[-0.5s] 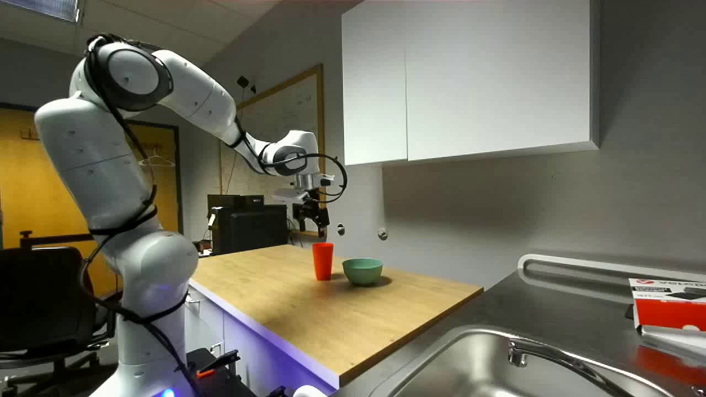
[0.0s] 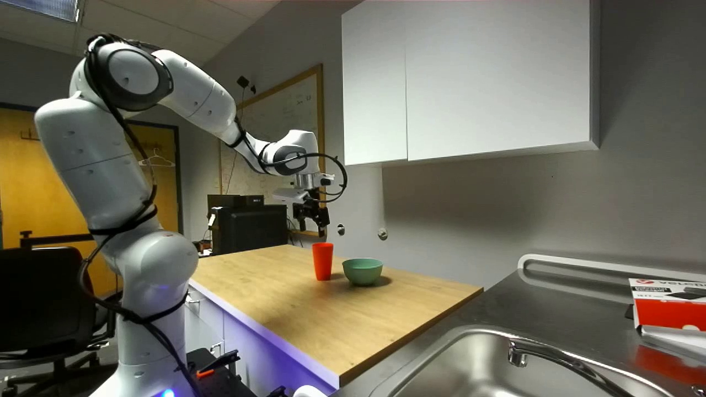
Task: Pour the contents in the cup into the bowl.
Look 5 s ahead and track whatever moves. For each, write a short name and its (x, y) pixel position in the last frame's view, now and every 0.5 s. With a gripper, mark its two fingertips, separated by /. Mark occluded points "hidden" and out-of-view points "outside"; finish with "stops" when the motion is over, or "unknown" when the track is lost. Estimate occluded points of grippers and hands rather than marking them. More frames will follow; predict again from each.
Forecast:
red plastic cup: (322, 261) (322, 261) (322, 261) (322, 261) (322, 261) (323, 260) (326, 254) (330, 239) (343, 229) stops
gripper: (322, 236)/(304, 231) (322, 236)/(304, 231) (324, 235)/(306, 230) (320, 240)/(301, 237) (323, 247)/(304, 244) (321, 254)/(313, 253) (319, 249)/(318, 249) (322, 231)/(321, 230) (337, 221)/(336, 221) (342, 223)/(341, 222) (341, 227)/(341, 227)

